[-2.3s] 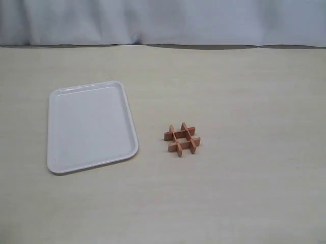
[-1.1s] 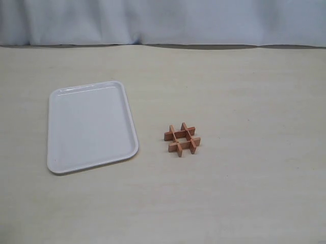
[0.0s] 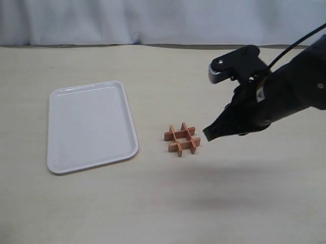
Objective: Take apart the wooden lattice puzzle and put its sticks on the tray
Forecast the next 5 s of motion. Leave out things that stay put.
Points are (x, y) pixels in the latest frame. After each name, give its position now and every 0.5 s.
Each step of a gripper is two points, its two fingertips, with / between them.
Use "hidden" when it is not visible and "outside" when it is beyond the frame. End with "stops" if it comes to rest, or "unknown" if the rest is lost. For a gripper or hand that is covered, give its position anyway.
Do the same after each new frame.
notched wooden stick: (188, 138) (188, 138) (188, 138) (188, 138) (188, 138) (188, 138) (185, 130) (112, 90) (89, 97) (84, 118) (81, 126)
robot's right gripper: (227, 124)/(230, 122) (200, 158)/(215, 150) (184, 154)/(199, 148) (182, 152)/(196, 146) (183, 150)/(197, 144) (185, 152)/(199, 145) (189, 146)/(192, 144) (130, 96)/(134, 95) (80, 119)/(89, 116) (72, 115)/(99, 104) (157, 120)/(180, 106)

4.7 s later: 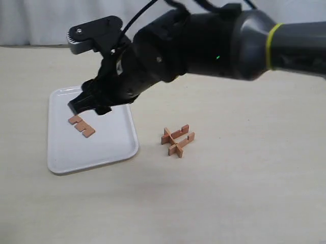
notched wooden stick: (173, 142) (173, 142) (173, 142) (173, 142) (173, 142) (173, 142) (173, 138) (157, 112) (112, 110) (90, 124) (90, 124)
robot's right gripper: (94, 106)/(120, 93) (176, 140)/(198, 124) (177, 167)/(197, 150) (170, 164)/(185, 153) (175, 156)/(190, 147) (175, 160)/(189, 151) (179, 154)/(182, 153) (171, 122)/(174, 121) (93, 122)/(103, 118) (107, 112)/(131, 99) (181, 123)/(206, 108)

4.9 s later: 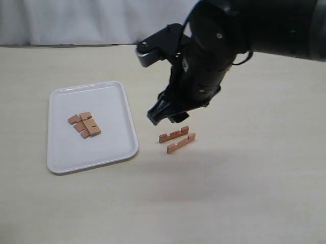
notched wooden stick: (181, 143) (181, 143) hidden hidden (181, 143) hidden hidden hidden (100, 130) (106, 132) (112, 134)
robot's right gripper: (169, 119)/(191, 103) (175, 141)/(214, 121) (168, 149)/(204, 130) (165, 151)/(200, 132) (164, 149)/(199, 131) (164, 152)/(199, 134) (169, 151)/(196, 138) (110, 119)/(142, 104) (79, 127)/(115, 113) (91, 136)/(129, 114) (159, 125)/(195, 105)

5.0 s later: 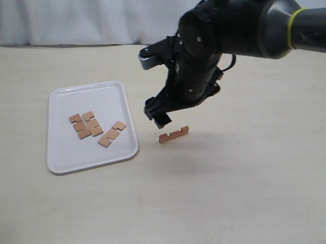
notched wooden stick: (174, 135) (174, 135) (174, 135) (174, 135) hidden hidden hidden (98, 142) stops
robot's right gripper: (159, 125)/(195, 105) (162, 136)/(197, 121) (159, 141)/(193, 125) (157, 145)/(191, 129) (160, 139)/(187, 127) (108, 97)/(141, 83) (85, 113)/(116, 101) (72, 125)/(114, 109) (125, 142)/(128, 141) (188, 123)/(190, 122) (307, 100)/(310, 99)

